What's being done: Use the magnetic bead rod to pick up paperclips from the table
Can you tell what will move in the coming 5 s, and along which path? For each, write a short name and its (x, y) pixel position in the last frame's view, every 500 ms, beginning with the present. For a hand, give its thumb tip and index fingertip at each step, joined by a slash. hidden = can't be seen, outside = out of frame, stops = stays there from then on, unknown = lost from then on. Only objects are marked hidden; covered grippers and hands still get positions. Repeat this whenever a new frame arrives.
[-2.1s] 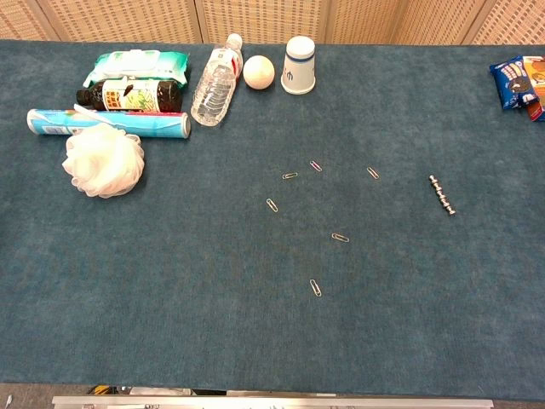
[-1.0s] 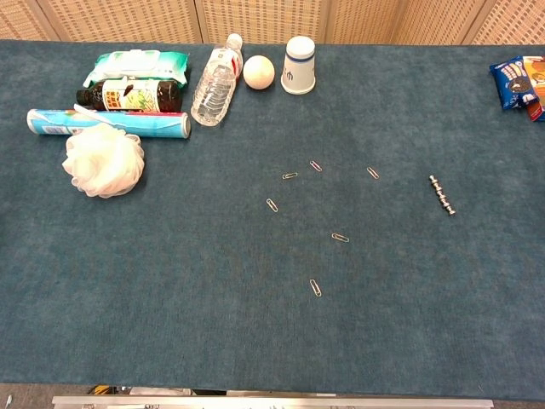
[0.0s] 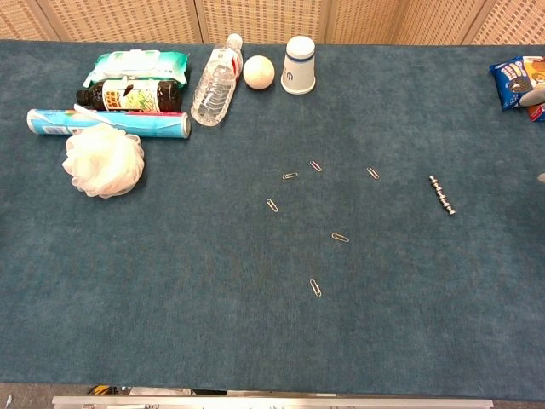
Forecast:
silver five-fingered robot hand: (539, 177)/(521, 102) (516, 185)/(494, 132) (503, 188)/(481, 141) (487, 189)/(473, 149) (455, 204)/(439, 166) (448, 212)/(430, 177) (449, 212)/(433, 178) (455, 209)/(440, 175) (458, 206)/(442, 170) (456, 208)/(440, 174) (466, 200)/(452, 166)

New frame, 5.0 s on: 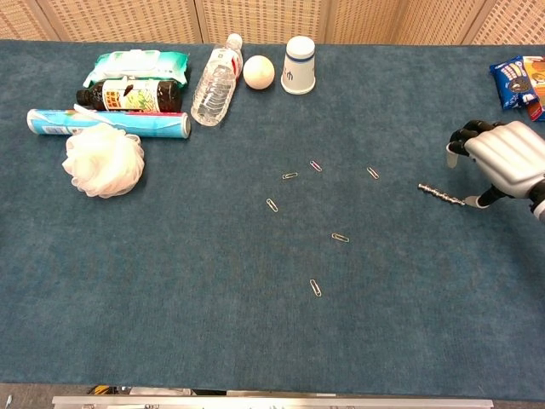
silver five-fingered robot hand: (466, 200)/(452, 166) (456, 205)/(440, 171) (467, 200)/(453, 166) (463, 199)/(450, 164) (460, 199)/(446, 165) (456, 195)/(446, 160) (438, 198)/(429, 170) (432, 191)/(427, 173) (436, 191)/(431, 177) (433, 194)/(428, 182) (433, 196)/(428, 184)

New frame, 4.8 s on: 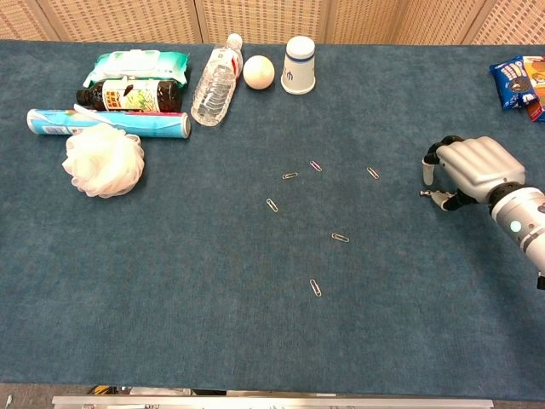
silver magnetic bead rod: (445, 194) (445, 194) (445, 194) (445, 194) (445, 194) (443, 194) (436, 191) (423, 181) (410, 165) (388, 161) (378, 164)
silver five-fingered robot hand: (433, 195)/(428, 183) (433, 198)/(428, 186) (431, 200)/(425, 188) (431, 200)/(425, 189) (430, 198)/(426, 189) (427, 197)/(424, 188) (428, 190)/(425, 181) (424, 179)/(420, 168) (414, 160)/(410, 149) (392, 155)/(389, 145) (382, 158)/(379, 148)

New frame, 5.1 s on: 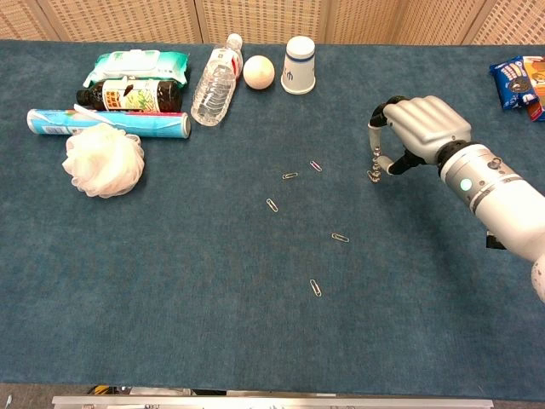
silver magnetic bead rod: (376, 164) (366, 170) (362, 172) (358, 190) (351, 211) (347, 216) (347, 200) (347, 173) (339, 158) (330, 150) (324, 147)
silver paperclip: (372, 176) (356, 188) (352, 191) (348, 208) (343, 229) (340, 233) (339, 218) (339, 193) (331, 178) (323, 170) (318, 167)
silver paperclip: (341, 238) (341, 238) (341, 238) (341, 238) (341, 238) (340, 235) (338, 220) (338, 194) (330, 180) (323, 172) (318, 169)
silver five-fingered robot hand: (380, 158)/(376, 149) (370, 160)/(366, 150) (367, 163)/(362, 153) (362, 180)/(356, 170) (355, 202)/(347, 192) (350, 208)/(343, 199) (352, 190)/(344, 182) (351, 163)/(344, 155) (343, 148)/(336, 140) (333, 140)/(327, 132) (326, 137)/(320, 129)

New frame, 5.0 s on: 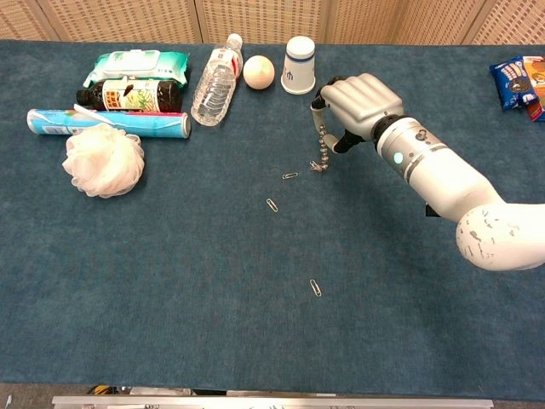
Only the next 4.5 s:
silver magnetic bead rod: (324, 147) (324, 148) (324, 152) (324, 147) (344, 140) (382, 146) (425, 160) (426, 172) (424, 168) (424, 167)
silver paperclip: (318, 167) (318, 168) (318, 171) (318, 168) (336, 160) (370, 166) (410, 179) (422, 197) (437, 185) (440, 181)
silver paperclip: (318, 169) (317, 169) (318, 172) (318, 169) (336, 163) (370, 169) (410, 181) (422, 199) (436, 188) (439, 184)
purple-tinted paperclip: (316, 166) (316, 166) (316, 165) (318, 168) (337, 164) (372, 172) (414, 182) (425, 199) (433, 195) (434, 193)
silver five-fingered robot hand: (326, 137)/(320, 129) (326, 137)/(320, 130) (328, 141)/(322, 134) (328, 137)/(322, 129) (349, 130)/(343, 121) (388, 137)/(383, 127) (432, 153)/(427, 142) (440, 159)/(429, 140) (464, 154)/(450, 101) outside

